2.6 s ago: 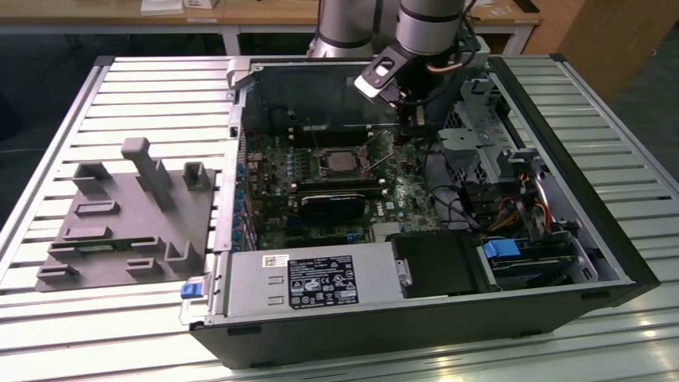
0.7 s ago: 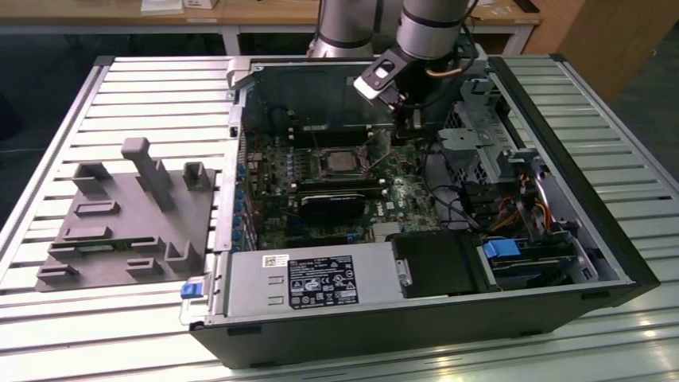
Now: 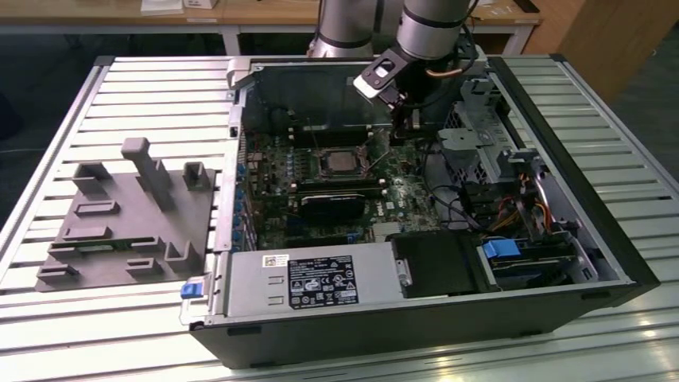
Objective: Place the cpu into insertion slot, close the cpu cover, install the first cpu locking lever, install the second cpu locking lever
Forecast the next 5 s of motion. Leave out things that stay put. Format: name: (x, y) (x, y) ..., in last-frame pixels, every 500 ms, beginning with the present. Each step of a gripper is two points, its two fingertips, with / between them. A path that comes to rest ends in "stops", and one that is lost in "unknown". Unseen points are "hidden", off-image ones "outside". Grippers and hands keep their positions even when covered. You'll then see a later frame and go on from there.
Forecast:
metal cpu locking lever: (378, 160) (376, 160) (373, 160) (370, 159) (367, 158) (364, 157) (361, 156) (359, 157) (357, 157) stops
gripper: (393, 149)/(393, 149) (392, 149)/(392, 149) (386, 149)/(386, 149) (379, 150)/(379, 150) (373, 150)/(373, 150) (368, 150)/(368, 150) (367, 150)/(367, 150) (363, 151)/(363, 151) (356, 152)/(356, 151) (348, 153)/(348, 153) (345, 154)/(345, 154)

